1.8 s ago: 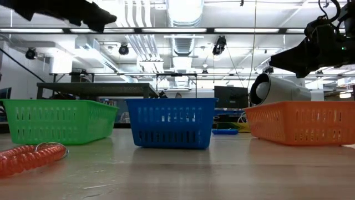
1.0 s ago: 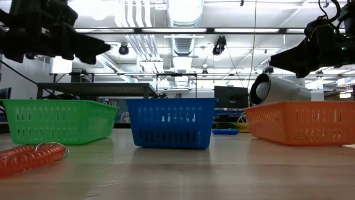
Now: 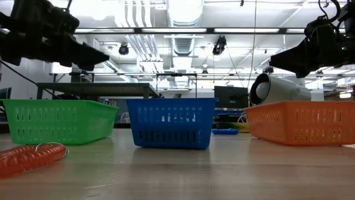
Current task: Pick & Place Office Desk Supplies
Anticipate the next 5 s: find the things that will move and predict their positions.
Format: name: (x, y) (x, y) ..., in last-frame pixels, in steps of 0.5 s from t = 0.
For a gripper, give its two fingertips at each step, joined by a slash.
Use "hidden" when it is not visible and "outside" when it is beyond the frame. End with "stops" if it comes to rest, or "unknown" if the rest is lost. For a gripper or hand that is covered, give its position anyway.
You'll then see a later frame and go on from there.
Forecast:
robot's left gripper: (109, 56)/(103, 53) (94, 93)/(87, 91) (88, 102)/(80, 101) stops
robot's right gripper: (270, 60)/(269, 65) (270, 60)/(269, 65) (270, 60)/(269, 65) (270, 49)/(269, 57) (263, 45)/(266, 55) (252, 59)/(259, 67) (254, 67)/(261, 77) (259, 87)/(268, 97) (266, 111)/(275, 119) (261, 119)/(271, 128) (256, 124)/(267, 131)

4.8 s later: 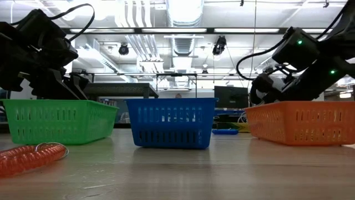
yellow and green box: (234, 127) (234, 127) (234, 127) (232, 127) (231, 127) (229, 127) (226, 127) (214, 127) (204, 127) (202, 127) (199, 127)
robot's right gripper: (257, 122)/(267, 130) (257, 127)/(267, 134) (259, 132)/(268, 138) (259, 133)/(268, 138) (247, 121)/(256, 125) (238, 108)/(246, 111) (231, 125)/(239, 128) (208, 126)/(216, 130) (212, 111)/(219, 114) (216, 125)/(223, 128) (211, 132)/(217, 134)

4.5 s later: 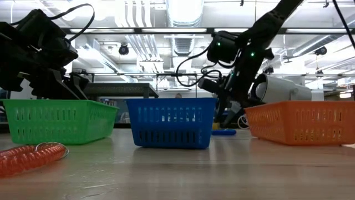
yellow and green box: (202, 127) (199, 127) (196, 127) (199, 127) (198, 117) (195, 89) (197, 59) (206, 44) (205, 51) (194, 67) (188, 80)
robot's right gripper: (216, 125)/(223, 128) (211, 132)/(217, 134) (215, 133)/(216, 133) (216, 130)/(216, 130) (212, 114)/(212, 114) (207, 85)/(207, 85) (207, 55)/(207, 55) (215, 46)/(215, 46) (209, 55)/(209, 55) (193, 58)/(193, 58) (189, 75)/(189, 75)

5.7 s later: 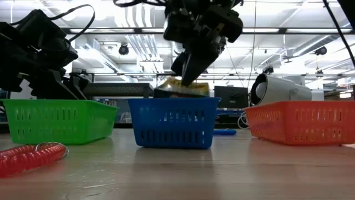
yellow and green box: (182, 93) (181, 104) (180, 116) stops
robot's right gripper: (184, 85)/(184, 85) (181, 98)/(181, 98) (186, 105)/(186, 105) (185, 105)/(185, 105) (187, 104)/(184, 107) (186, 103)/(184, 107) (186, 103)/(183, 107) (181, 90)/(178, 94) (166, 53)/(164, 58) (159, 40)/(158, 45) (170, 31)/(169, 34)

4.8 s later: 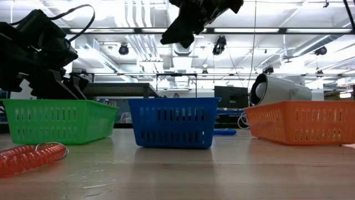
robot's right gripper: (163, 38)/(162, 42) (190, 30)/(189, 34) (223, 40)/(223, 43) (253, 46)/(252, 48) (269, 48)/(267, 51) (274, 58)/(273, 61) (274, 54)/(273, 56) (273, 30)/(272, 35) (264, 39)/(264, 44) (237, 69)/(239, 71) (220, 91)/(221, 92)

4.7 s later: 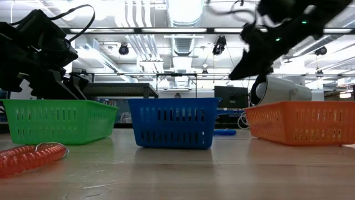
blue marker: (224, 132) (224, 132) (224, 132) (224, 132) (223, 132) (223, 132) (224, 132) (225, 132) (225, 132) (219, 121) (211, 104)
robot's right gripper: (228, 80)/(230, 81) (222, 95)/(222, 96) (223, 113)/(222, 114) (227, 123)/(225, 124) (226, 130)/(224, 131) (224, 133)/(223, 133) (223, 134)/(222, 134) (224, 135)/(223, 135) (224, 135)/(223, 135) (220, 129)/(220, 129) (198, 85)/(197, 85)

